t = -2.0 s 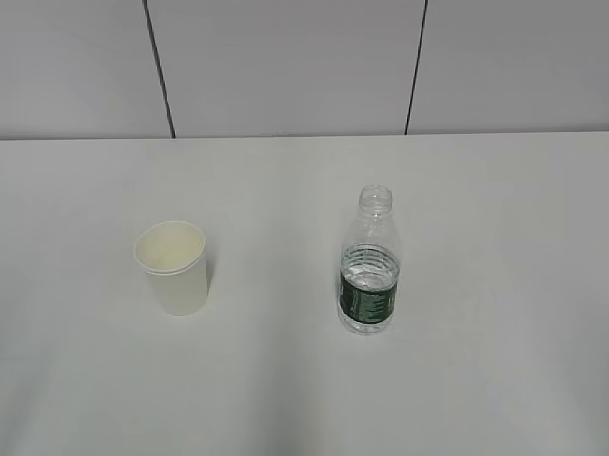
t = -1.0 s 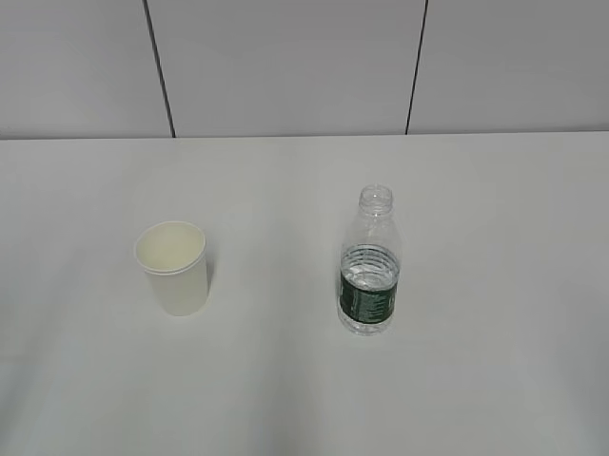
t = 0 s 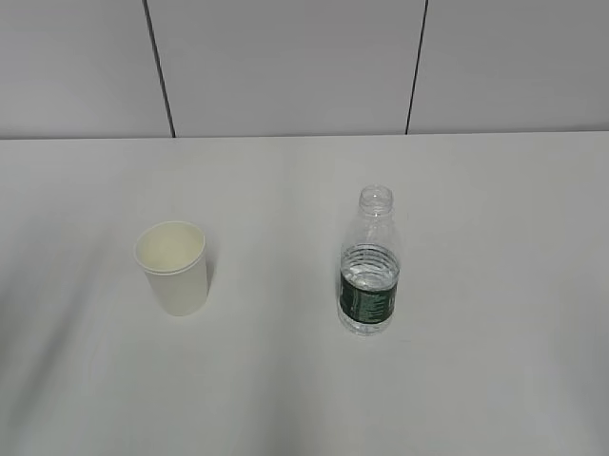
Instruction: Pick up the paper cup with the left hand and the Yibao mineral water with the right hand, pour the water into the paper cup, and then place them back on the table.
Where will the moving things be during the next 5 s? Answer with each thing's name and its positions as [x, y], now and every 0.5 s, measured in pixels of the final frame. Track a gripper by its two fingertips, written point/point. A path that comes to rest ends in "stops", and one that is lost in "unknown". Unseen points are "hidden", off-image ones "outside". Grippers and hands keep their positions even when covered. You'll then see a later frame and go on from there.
robot's left gripper: outside outside/[22, 216] [12, 225]/[67, 239] [62, 252]/[108, 276] [77, 279]/[120, 305] [113, 326]/[150, 353] [142, 281]/[176, 307] [168, 265]/[199, 292] [176, 263]/[206, 290] [177, 264]/[205, 288] [180, 267]/[205, 289]

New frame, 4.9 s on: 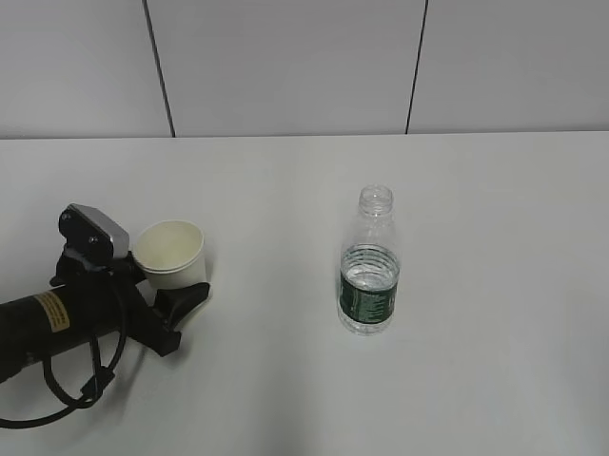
white paper cup: [172, 266] [182, 273] [193, 277] [201, 265] [202, 275] [214, 294] [222, 304] [222, 305] [220, 306] [218, 301] [218, 297]
robot's left gripper: [179, 266]/[205, 288] [185, 271]/[209, 294] [203, 275]/[222, 302] [218, 264]/[233, 297] [220, 277]/[230, 314] [227, 299]/[236, 339] [235, 306]/[242, 347] [235, 306]/[242, 346] [232, 308]/[239, 348] [231, 301]/[239, 339] [230, 300]/[239, 337]

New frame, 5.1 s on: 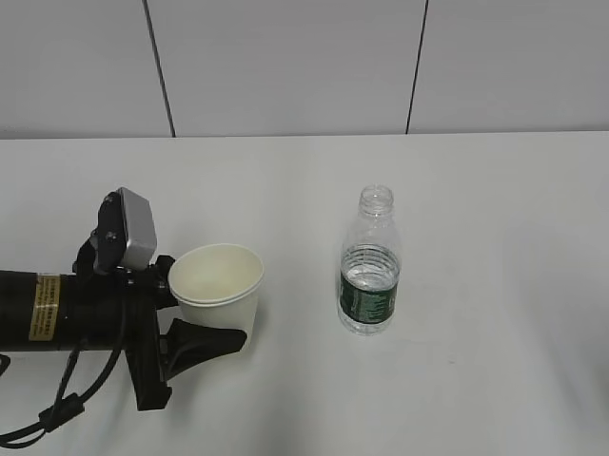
robot's left gripper: [230, 300]/[239, 336] [229, 296]/[240, 332] [230, 296]/[240, 332] [230, 296]/[240, 332] [229, 295]/[240, 330] [229, 294]/[240, 329] [229, 294]/[240, 329] [229, 294]/[240, 328] [228, 292]/[240, 326] stops
robot's right gripper: outside outside [583, 259]/outside [472, 275]/[521, 249] [426, 307]/[464, 276] [411, 314]/[446, 280] [391, 314]/[421, 278] [383, 308]/[412, 274] [372, 295]/[400, 259] [361, 300]/[387, 264] [358, 299]/[383, 264]

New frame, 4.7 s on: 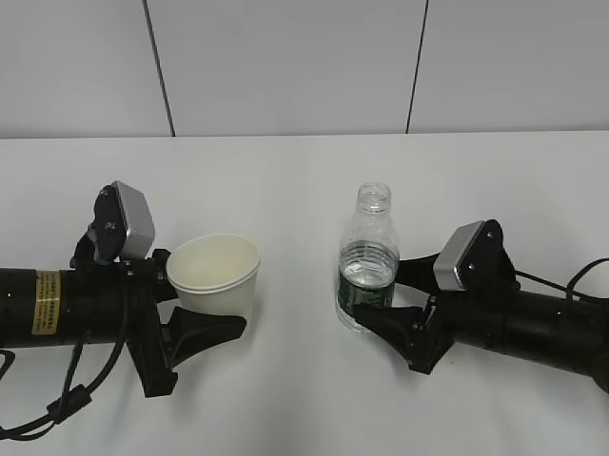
white paper cup: [215, 286] [215, 286] [215, 286] [216, 284] [234, 298] [263, 318] [279, 326] [302, 330] [310, 328] [310, 333] [312, 332]
clear water bottle with green label: [367, 262] [366, 262] [364, 261] [365, 259] [366, 260] [375, 257] [382, 246] [382, 245] [382, 242] [383, 240] [386, 215]
robot's left gripper: [227, 289]/[239, 323] [227, 289]/[239, 323] [227, 289]/[239, 323] [230, 287]/[241, 321] [246, 298]/[256, 335] [286, 319]/[296, 364] [293, 324]/[303, 367] [321, 325]/[329, 373] [319, 327]/[326, 374] [317, 335]/[323, 384] [320, 333]/[326, 382]
robot's right gripper: [361, 307]/[386, 272] [353, 302]/[377, 267] [341, 298]/[367, 264] [344, 295]/[365, 267] [346, 293]/[364, 269] [355, 302]/[373, 277] [357, 281]/[376, 255] [359, 280]/[377, 251] [364, 273]/[382, 240] [365, 270]/[383, 237] [370, 247]/[388, 211]

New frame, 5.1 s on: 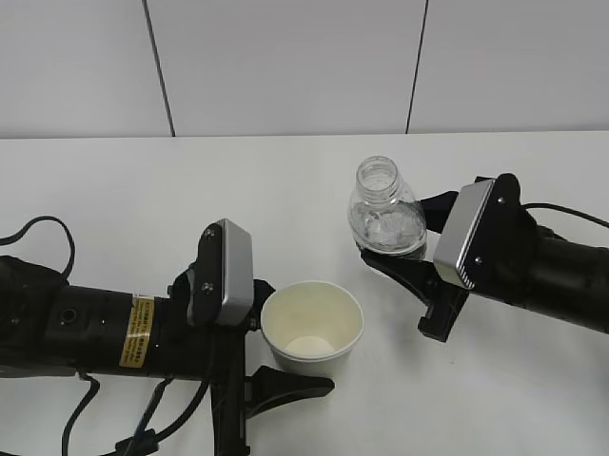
white paper cup: [312, 333] [315, 338] [324, 347] [326, 341] [325, 334] [325, 335] [326, 337] [327, 339] [328, 333] stops
clear water bottle with green label: [386, 215] [385, 215] [382, 215] [380, 219] [379, 229] [378, 238] [377, 233] [375, 224] [373, 217] [371, 208] [372, 205]
robot's left gripper: [321, 334]/[326, 383] [325, 338]/[329, 390] [336, 350]/[339, 404] [335, 335]/[342, 385] [335, 334]/[342, 385] [335, 334]/[342, 385] [336, 340]/[341, 392] [339, 338]/[345, 391] [341, 332]/[348, 383] [341, 331]/[348, 383] [335, 331]/[343, 381]
robot's right gripper: [371, 247]/[388, 211] [372, 249]/[387, 210] [370, 240]/[383, 201] [370, 238]/[382, 197] [376, 244]/[383, 202] [378, 244]/[381, 202] [376, 227]/[378, 185] [376, 219]/[376, 178] [374, 213]/[372, 172] [371, 206]/[368, 166] [374, 200]/[371, 160]

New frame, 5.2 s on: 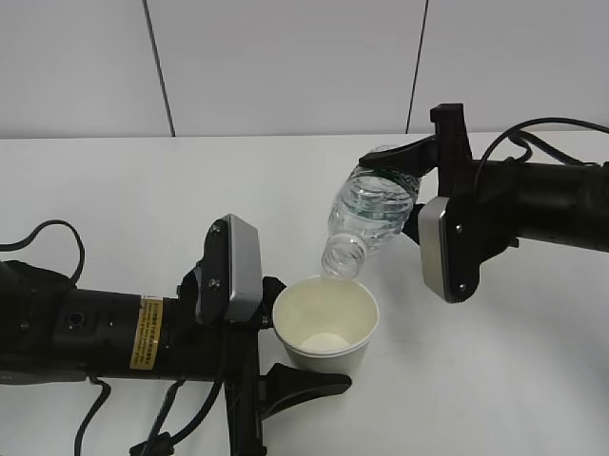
robot's right gripper: [374, 199]/[370, 160] [376, 198]/[369, 161] [373, 193]/[366, 157] [372, 191]/[365, 155] [372, 190]/[364, 154] [372, 188]/[364, 153] [371, 187]/[364, 152] [369, 185]/[362, 149] [371, 181]/[365, 144] stops

